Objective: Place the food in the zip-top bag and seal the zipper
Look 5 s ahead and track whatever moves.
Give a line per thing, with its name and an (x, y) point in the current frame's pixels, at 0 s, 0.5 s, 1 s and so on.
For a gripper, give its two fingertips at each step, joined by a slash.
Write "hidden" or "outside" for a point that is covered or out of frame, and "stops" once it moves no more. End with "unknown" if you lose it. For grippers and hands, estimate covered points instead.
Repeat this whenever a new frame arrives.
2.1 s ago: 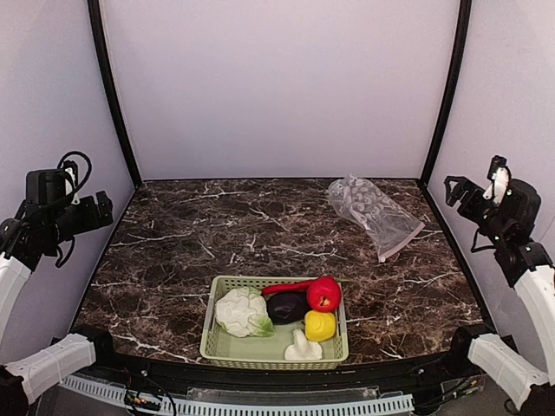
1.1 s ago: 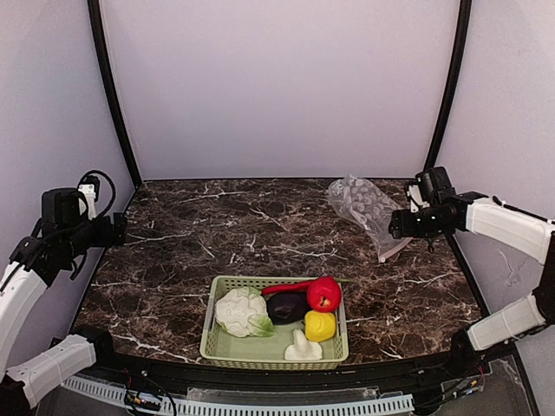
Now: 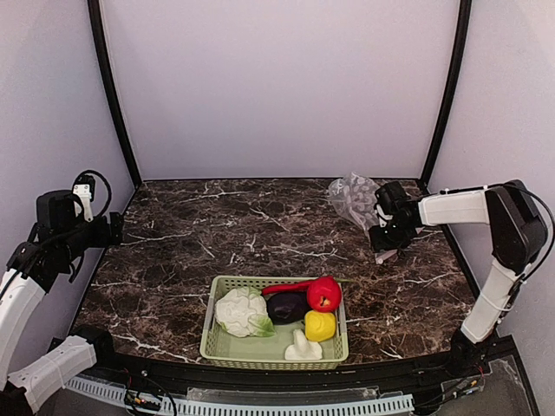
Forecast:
clear zip-top bag: (371, 213) (367, 210) (352, 196) (327, 168) (279, 172) (248, 177) (236, 183) (232, 195) (229, 198) (225, 194) (225, 194)
robot's left gripper: (89, 219)/(123, 218) (90, 219)/(124, 219) (123, 215)/(150, 213) (201, 220)/(226, 218) (251, 242)/(276, 239) (244, 241)/(265, 234) (231, 225)/(256, 212) (237, 220)/(256, 210) (236, 210)/(237, 210) (232, 206)/(232, 206) (231, 206)/(232, 206)
robot's right gripper: (373, 246)/(390, 244) (379, 245)/(379, 245) (376, 217)/(376, 217) (345, 211)/(345, 211) (290, 219)/(290, 219) (271, 224)/(271, 224) (263, 235)/(263, 235) (261, 246)/(261, 246) (258, 252)/(262, 251) (256, 269)/(270, 263) (254, 263)/(263, 260)

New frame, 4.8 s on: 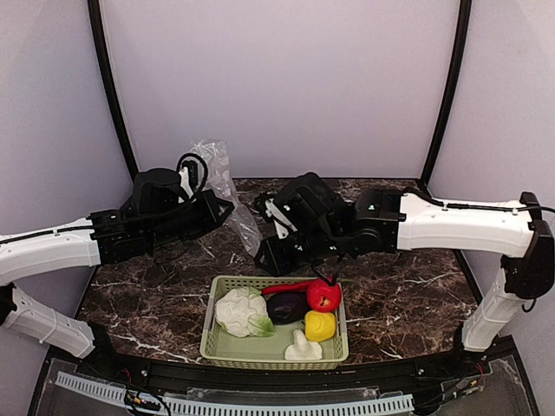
clear zip-top bag: (225, 194) (223, 195) (215, 206) (213, 207) (212, 209) (222, 280) (219, 283) (217, 285) (214, 278) (215, 269) (213, 267)
robot's left gripper: (231, 206)/(232, 206) (230, 208)/(231, 208) (218, 208)/(218, 207) (200, 211)/(220, 203) (177, 172)/(199, 183) (229, 196)/(243, 224) (254, 216)/(274, 244) (252, 228)/(272, 252) (266, 242)/(270, 246) (265, 222)/(265, 223) (261, 223)/(261, 224)
robot's right gripper: (256, 262)/(266, 259) (259, 262)/(263, 261) (263, 259)/(265, 259) (261, 262)/(262, 261) (283, 232)/(284, 231) (296, 239)/(297, 237) (293, 238)/(294, 237) (291, 239)/(292, 238) (290, 238)/(292, 237) (304, 222)/(316, 214) (291, 217)/(300, 206)

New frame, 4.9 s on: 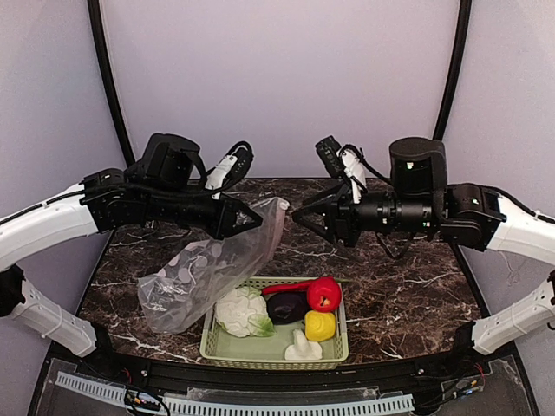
clear zip-top bag: (212, 267) (213, 271) (213, 272) (214, 278) (215, 286) (216, 290) (217, 291) (217, 292) (216, 291) (216, 286) (215, 281)
robot's left gripper: (260, 222)/(261, 222) (262, 226)/(262, 226) (263, 226)/(263, 226) (259, 225)/(266, 228) (273, 203)/(280, 207) (277, 210)/(280, 213) (277, 214)/(277, 214) (276, 213)/(276, 213) (273, 210)/(273, 210) (269, 204)/(269, 204) (264, 189)/(264, 189)
robot's right gripper: (294, 215)/(303, 205) (285, 217)/(295, 206) (285, 214)/(290, 208) (285, 213)/(286, 212) (282, 222)/(283, 221) (283, 224)/(285, 223) (284, 226)/(286, 224) (282, 225)/(283, 224) (280, 224)/(281, 223) stops

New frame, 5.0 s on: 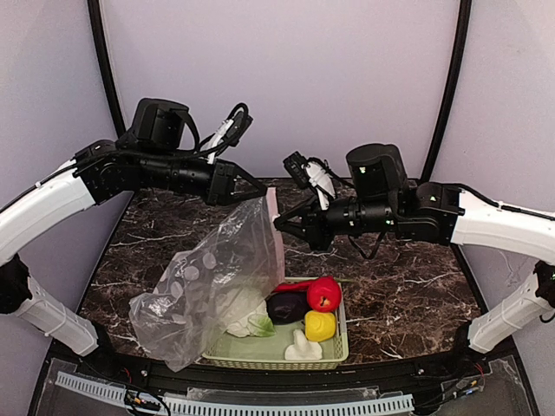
clear zip-top bag: (215, 282) (210, 276) (204, 268) (203, 251) (215, 232) (216, 229) (214, 228) (220, 224) (222, 241) (220, 248) (220, 250)
robot's left gripper: (264, 189)/(264, 190) (258, 183)/(258, 183) (253, 182)/(253, 182) (247, 178)/(247, 178) (242, 170)/(242, 170) (236, 166)/(236, 166) (231, 159)/(231, 159) (228, 156)/(228, 156) (227, 183)/(226, 184) (223, 197)/(223, 197) (223, 199)/(223, 199)
robot's right gripper: (277, 223)/(278, 222) (276, 225)/(277, 224) (274, 232)/(275, 231) (274, 243)/(275, 242) (279, 258)/(280, 256) (281, 264)/(282, 263) (286, 275)/(287, 274) (287, 280)/(288, 279) (292, 265)/(304, 251) (269, 270)/(279, 261) (252, 252)/(258, 247)

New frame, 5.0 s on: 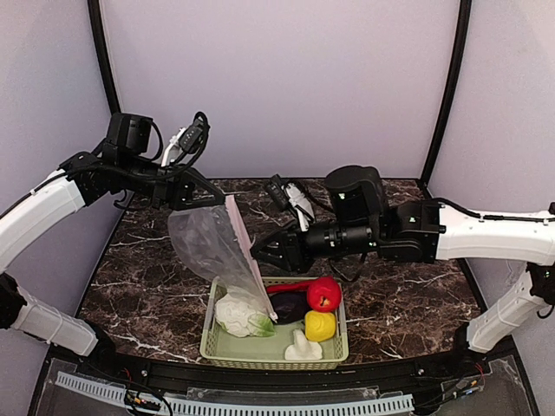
clear zip-top bag: (220, 250) (220, 251) (237, 226) (301, 190) (316, 202) (310, 209) (304, 211) (304, 212) (303, 213) (289, 213) (260, 212)
robot's left gripper: (223, 199)/(223, 199) (223, 200)/(223, 200) (218, 181)/(227, 192) (187, 165)/(203, 171) (203, 201)/(218, 196) (238, 223)/(255, 218) (260, 224)/(275, 220) (275, 222)/(283, 221) (282, 225)/(285, 224) (250, 210)/(251, 210) (227, 193)/(227, 193)
robot's right gripper: (251, 253)/(257, 249) (248, 253)/(248, 253) (271, 213)/(271, 213) (348, 170)/(348, 170) (310, 200)/(310, 200) (291, 201)/(291, 201) (286, 203)/(286, 203) (286, 205)/(286, 205) (286, 208)/(286, 208) (294, 201)/(294, 201) (295, 209)/(295, 209)

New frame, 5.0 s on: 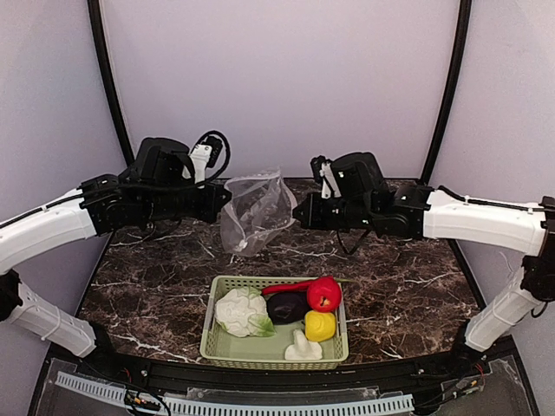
clear zip-top bag: (258, 211) (252, 225) (253, 224) (256, 224) (258, 226) (258, 227) (262, 227) (263, 223) (259, 231) (249, 235) (246, 231)
red tomato: (323, 295) (323, 295) (323, 295) (324, 295) (324, 295) (322, 294) (296, 248) (274, 218) (280, 216) (269, 228) (211, 261)
robot's left gripper: (230, 196)/(230, 196) (247, 221)/(247, 222) (250, 221)/(251, 221) (253, 223)/(254, 223) (255, 225)/(255, 225) (255, 226)/(256, 226) (258, 227)/(258, 227) (259, 223)/(259, 223) (266, 220)/(266, 220) (268, 215)/(268, 215) (258, 211)/(259, 211)
robot's right gripper: (295, 212)/(295, 212) (285, 225)/(303, 226) (305, 260)/(335, 255) (313, 298)/(347, 292) (308, 298)/(342, 291) (307, 296)/(335, 290) (290, 253)/(316, 249) (262, 221)/(284, 216) (270, 220)/(292, 216) (263, 228)/(292, 222) (271, 219)/(300, 214)

